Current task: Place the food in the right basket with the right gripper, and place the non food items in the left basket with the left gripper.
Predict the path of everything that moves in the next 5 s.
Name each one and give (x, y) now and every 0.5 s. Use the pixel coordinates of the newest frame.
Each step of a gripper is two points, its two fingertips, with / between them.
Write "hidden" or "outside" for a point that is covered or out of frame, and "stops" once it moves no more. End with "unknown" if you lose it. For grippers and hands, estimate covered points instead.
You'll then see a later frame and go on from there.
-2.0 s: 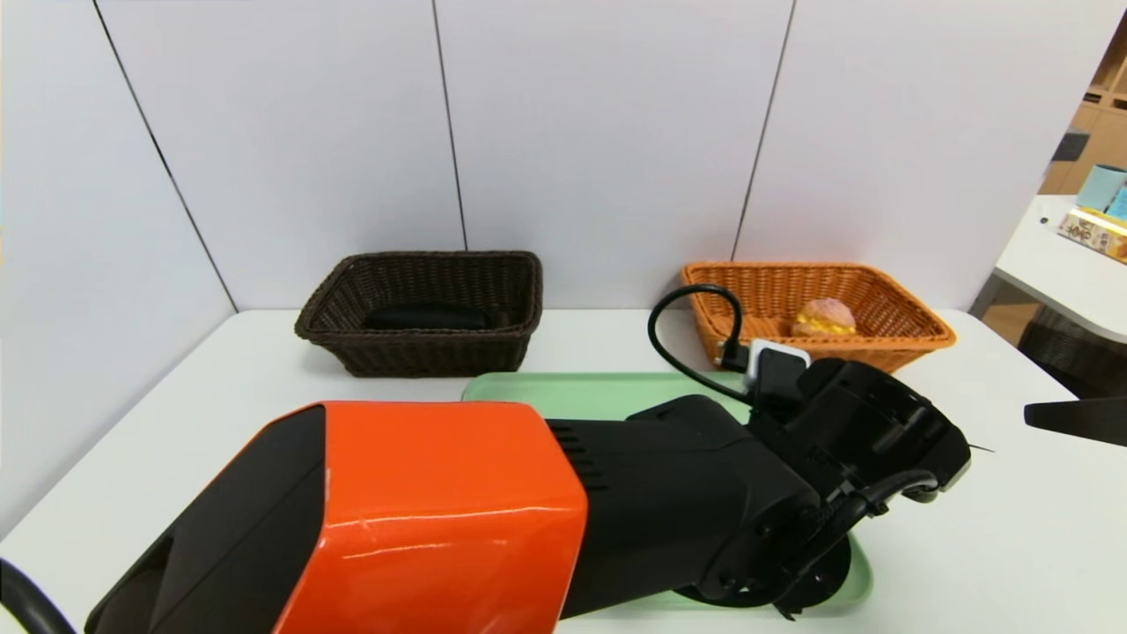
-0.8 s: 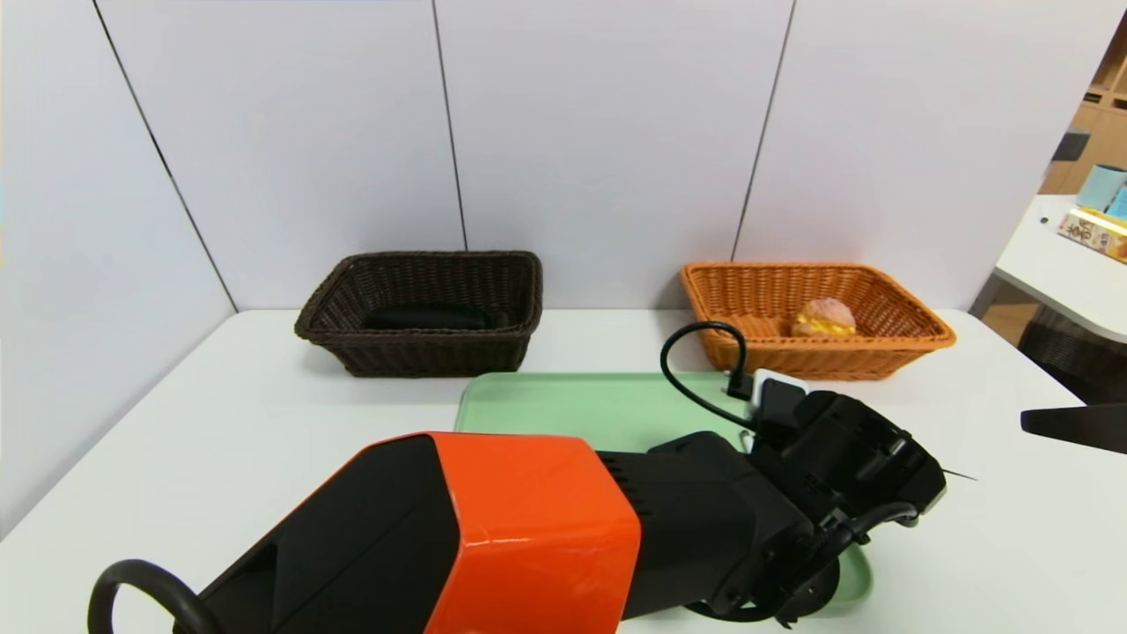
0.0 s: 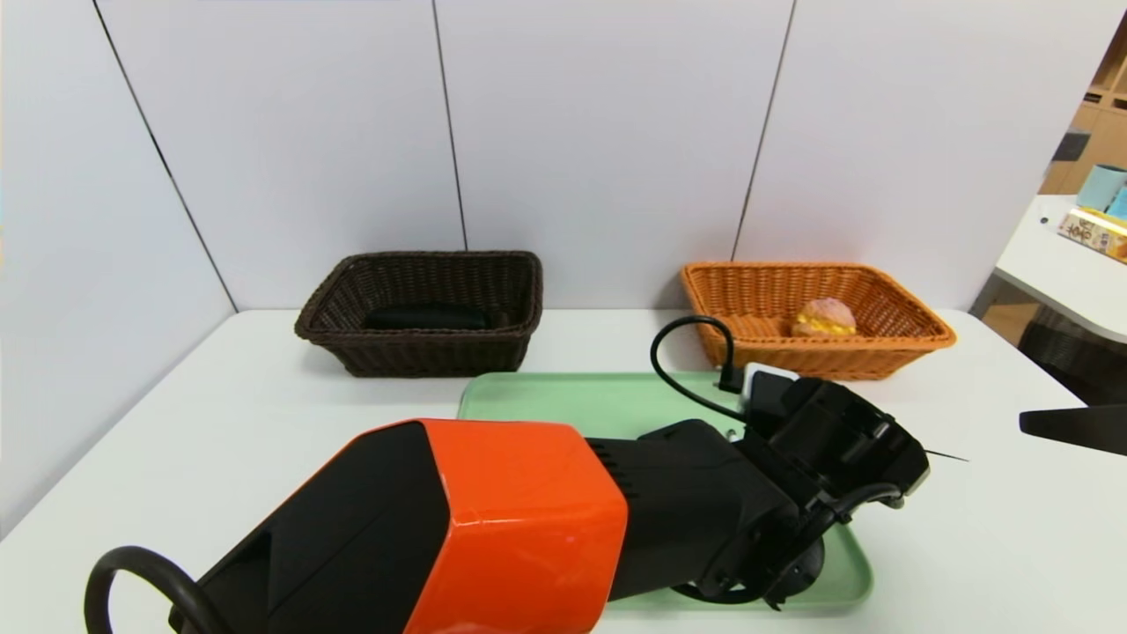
robot's left gripper: (720, 462)/(758, 475) (735, 472)/(737, 473) (692, 422)/(694, 423) (669, 395)/(671, 395) (641, 383)/(695, 395) (569, 344)/(638, 361) (557, 358)/(627, 390) (573, 374)/(625, 432) (562, 383)/(602, 446) (560, 395)/(598, 453) (556, 407)/(593, 464)
robot's right gripper: (1032, 428)/(1124, 429) (1033, 427)/(1124, 429) (1037, 427)/outside (1037, 427)/outside (1039, 432)/outside (1045, 435)/outside (1052, 444)/outside (1061, 445)/outside (1063, 456)/outside stops

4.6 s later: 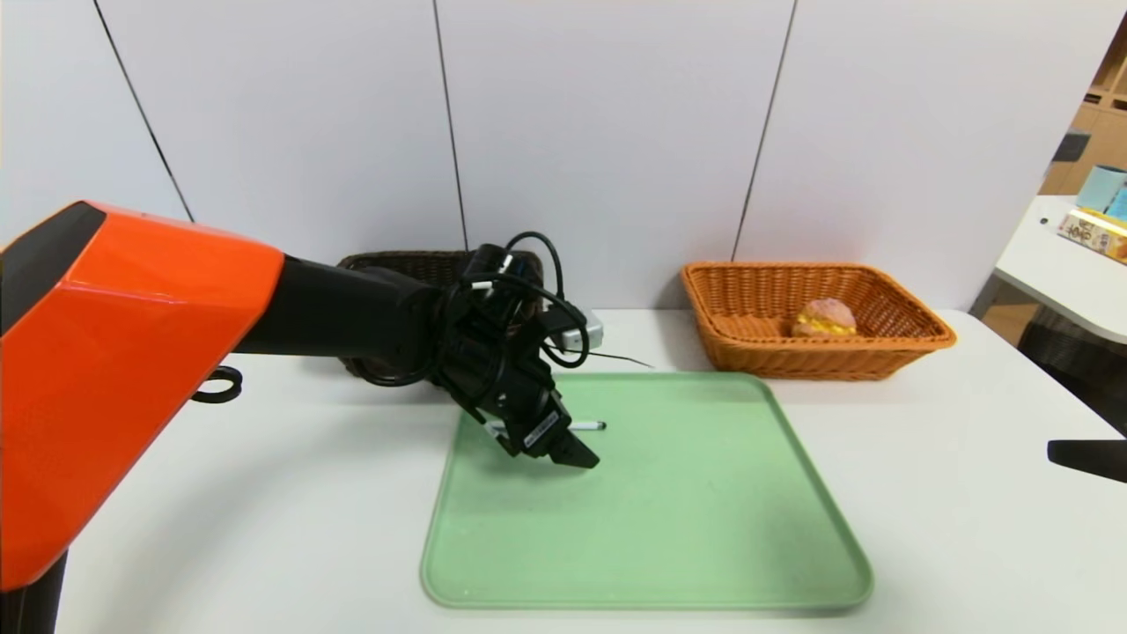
robot's left gripper: (559, 398)/(597, 456) (556, 407)/(593, 465) (559, 407)/(593, 458) (574, 428)/(576, 431) (573, 423)/(573, 425) (565, 412)/(570, 419) (554, 400)/(580, 439) (553, 397)/(601, 438) (549, 407)/(604, 451) stops

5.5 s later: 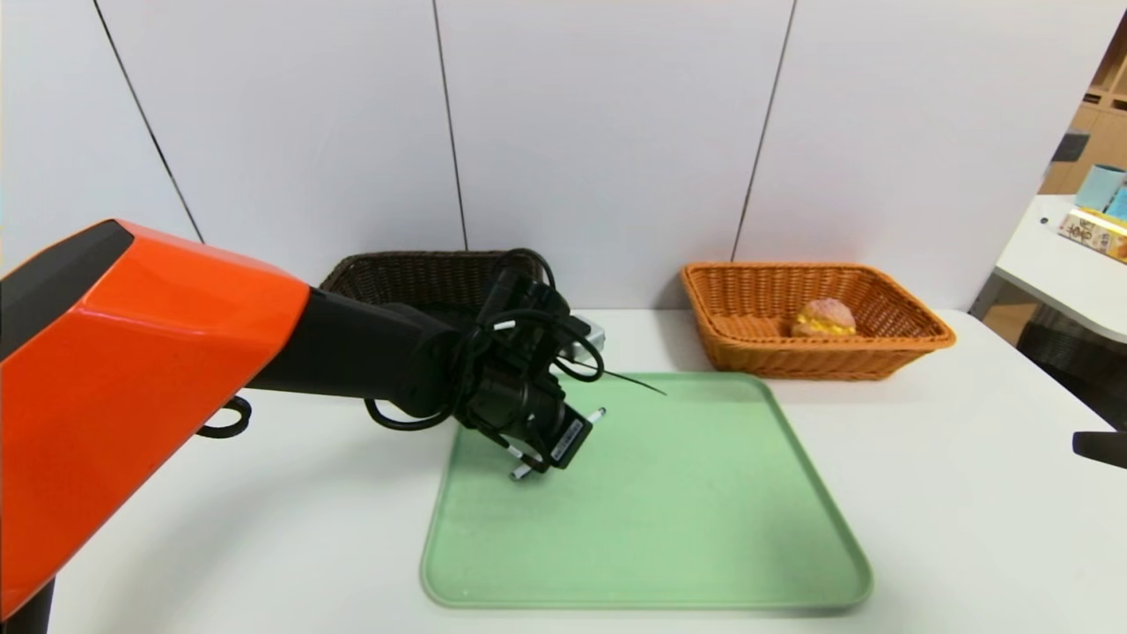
white marker pen: (558, 444) (559, 423) (552, 328) (505, 249) (419, 257) (403, 289) hidden hidden hidden hidden hidden
robot's left gripper: (575, 430)/(577, 432) (577, 422)/(579, 424) (611, 345)/(614, 347) (528, 229)/(530, 231) (428, 250)/(428, 252) (423, 285)/(423, 287) (422, 275)/(431, 311) (410, 237)/(446, 270) (240, 209)/(326, 219) outside/(58, 361) outside
robot's right gripper: (1084, 449)/outside (1088, 450)/outside (1090, 449)/outside (1092, 449)/outside (1105, 459)/outside (1101, 471)/outside (1100, 470)/outside (1105, 462)/outside outside outside outside

